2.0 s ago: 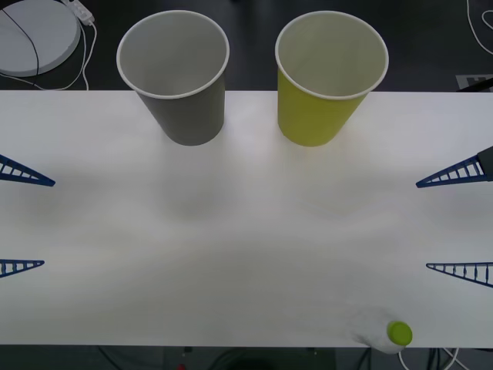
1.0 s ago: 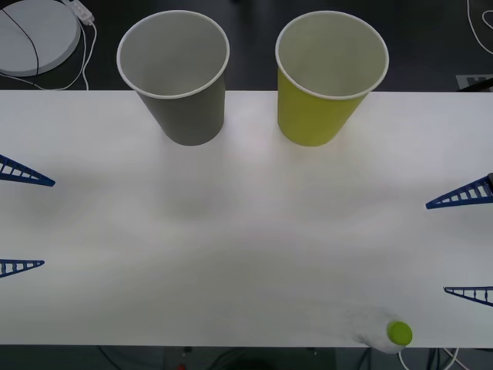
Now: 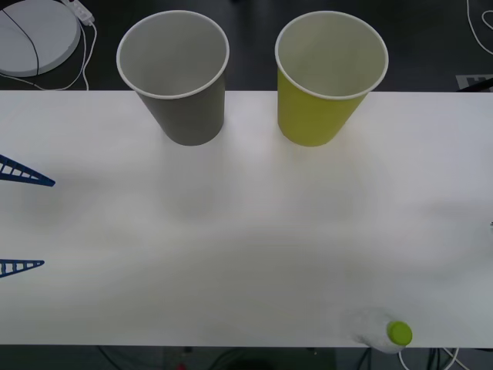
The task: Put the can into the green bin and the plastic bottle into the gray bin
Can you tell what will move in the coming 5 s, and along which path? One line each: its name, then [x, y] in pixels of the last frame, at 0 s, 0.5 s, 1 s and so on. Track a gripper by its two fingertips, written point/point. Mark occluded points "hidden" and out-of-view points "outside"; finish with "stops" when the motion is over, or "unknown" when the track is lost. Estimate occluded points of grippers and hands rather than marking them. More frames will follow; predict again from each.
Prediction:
right gripper: [491, 226]/[491, 307] outside outside [477, 288]/[478, 359] [442, 299]/[442, 368] [421, 302]/[419, 368] [395, 306]/[393, 368] [389, 297]/[387, 368] [383, 291]/[381, 362] [373, 290]/[372, 363] [365, 290]/[365, 361]

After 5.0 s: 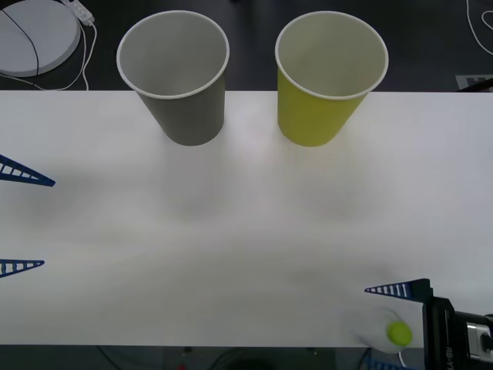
clear plastic bottle with green cap: [377, 329] [377, 329] [377, 327] [384, 323] [404, 307] [425, 277] [442, 247] [454, 221] [445, 187] [429, 148] [396, 91]
right gripper: [365, 290]/[365, 361] [363, 300]/[363, 354] [362, 310]/[362, 338] [369, 304]/[369, 333] [387, 287]/[388, 315] [407, 256]/[406, 284] [422, 224]/[421, 253] [433, 198]/[430, 226] [423, 165]/[418, 191] [403, 127]/[397, 150] [372, 74]/[363, 93]

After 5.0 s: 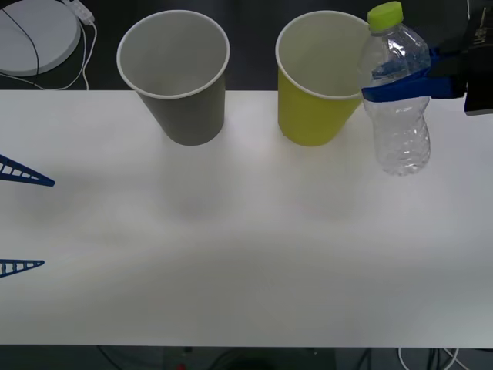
clear plastic bottle with green cap: [396, 91] [363, 50] [318, 22] [283, 4] [240, 2] [209, 2] [192, 3] [181, 6] [170, 8] [163, 10] [167, 23]
right gripper: [372, 74]/[363, 93] [339, 40]/[329, 57] [295, 11]/[284, 27] [261, 1]/[250, 5] outside outside outside outside outside [142, 0]/[127, 2] [141, 0]/[124, 3]

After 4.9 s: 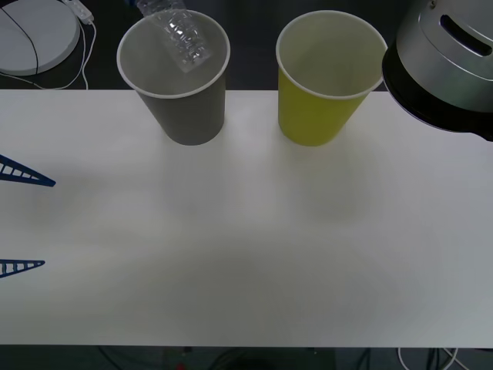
clear plastic bottle with green cap: [162, 10] [180, 60] [195, 97] stops
right gripper: [141, 0]/[126, 2] [140, 0]/[117, 6] [140, 0]/[111, 8] [148, 0]/[121, 10] [160, 0]/[139, 12] [206, 0]/[191, 35] [261, 26]/[254, 67] [302, 61]/[301, 119] [351, 90]/[351, 159] [392, 121]/[393, 198] [411, 147]/[414, 228]

